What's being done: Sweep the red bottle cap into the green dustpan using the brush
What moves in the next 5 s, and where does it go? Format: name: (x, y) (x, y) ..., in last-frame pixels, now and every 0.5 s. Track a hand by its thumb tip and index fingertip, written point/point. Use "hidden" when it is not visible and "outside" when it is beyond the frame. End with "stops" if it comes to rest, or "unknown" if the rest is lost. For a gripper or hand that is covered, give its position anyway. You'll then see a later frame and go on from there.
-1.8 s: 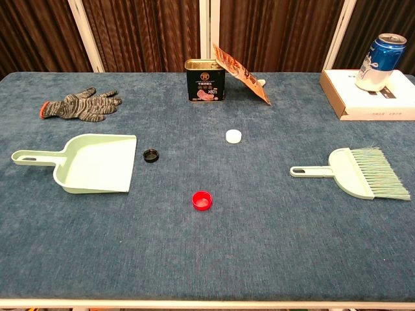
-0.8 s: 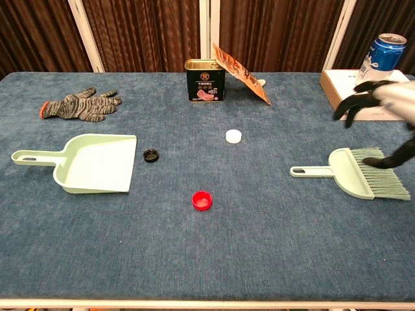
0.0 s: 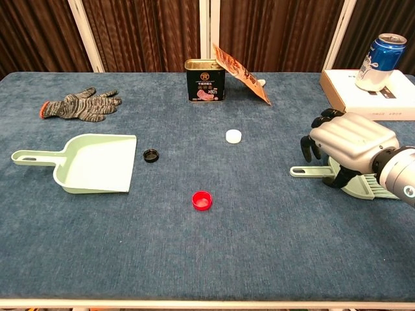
green hand brush: (355, 173) (355, 174) (351, 165) (363, 121) (372, 88) (367, 97) (350, 104) (300, 114) (248, 126) (219, 142) (204, 155)
green dustpan: (88, 163) (88, 163) (88, 163) (88, 163) (88, 163) (88, 163) (88, 162) (93, 159) (110, 156) (128, 157) (140, 165)
black bottle cap: (151, 155) (151, 155) (151, 155) (151, 155) (151, 155) (151, 155) (151, 155) (152, 155) (158, 155) (171, 157) (184, 167)
white bottle cap: (233, 136) (233, 136) (233, 136) (233, 136) (233, 136) (233, 136) (233, 136) (233, 136) (233, 136) hidden (198, 160)
left robot hand: outside outside outside outside (38, 163)/(49, 136) (43, 170)/(48, 150) (47, 163)/(50, 149) (54, 157)/(61, 144) (73, 151)/(79, 139) (91, 151)/(99, 139) (103, 155)/(111, 143)
right robot hand: (324, 180)/(309, 161) (320, 180)/(307, 167) (331, 169)/(307, 148) (337, 116)/(326, 100) (340, 76)/(340, 64) (338, 87)/(337, 75) (323, 94)/(321, 83) (276, 105)/(274, 94) (226, 119)/(220, 108) (195, 135)/(188, 124) (182, 145)/(173, 133)

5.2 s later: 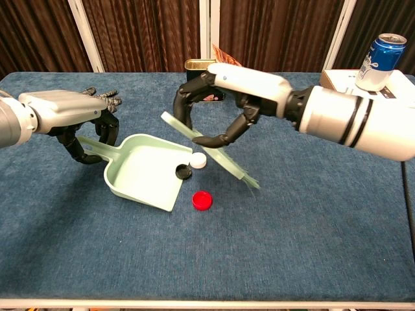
green hand brush: (214, 152) (237, 158) (206, 163) (194, 166) (182, 163) (191, 137) (203, 165) (169, 157) (209, 132) (307, 149) (322, 163)
green dustpan: (139, 170) (139, 172) (148, 173) (163, 174) (172, 177) (168, 176) (170, 178) stops
red bottle cap: (202, 200) (202, 200) (202, 200) (204, 200) (203, 202) (194, 202) (196, 203) (191, 200) (187, 200) stops
black bottle cap: (184, 172) (185, 175) (189, 175) hidden (195, 188) (191, 187) (193, 189) (185, 187) (182, 187) stops
white bottle cap: (198, 160) (200, 161) hidden (216, 162) (204, 157) hidden hidden hidden (169, 161) stops
left robot hand: (101, 159)/(109, 146) (101, 161)/(109, 148) (109, 162)/(117, 149) (123, 163)/(130, 150) (133, 165)/(140, 152) (129, 165)/(137, 152) (131, 166)/(138, 154) (137, 162)/(144, 150) (133, 160)/(148, 143) (96, 124)/(107, 98) outside
right robot hand: (193, 140)/(184, 128) (213, 148)/(205, 135) (182, 149)/(174, 133) (170, 152)/(163, 136) (156, 146)/(150, 129) (167, 119)/(160, 101) (179, 151)/(172, 134) (143, 139)/(137, 122) (189, 115)/(183, 99) (283, 151)/(270, 138) (351, 144)/(326, 107)

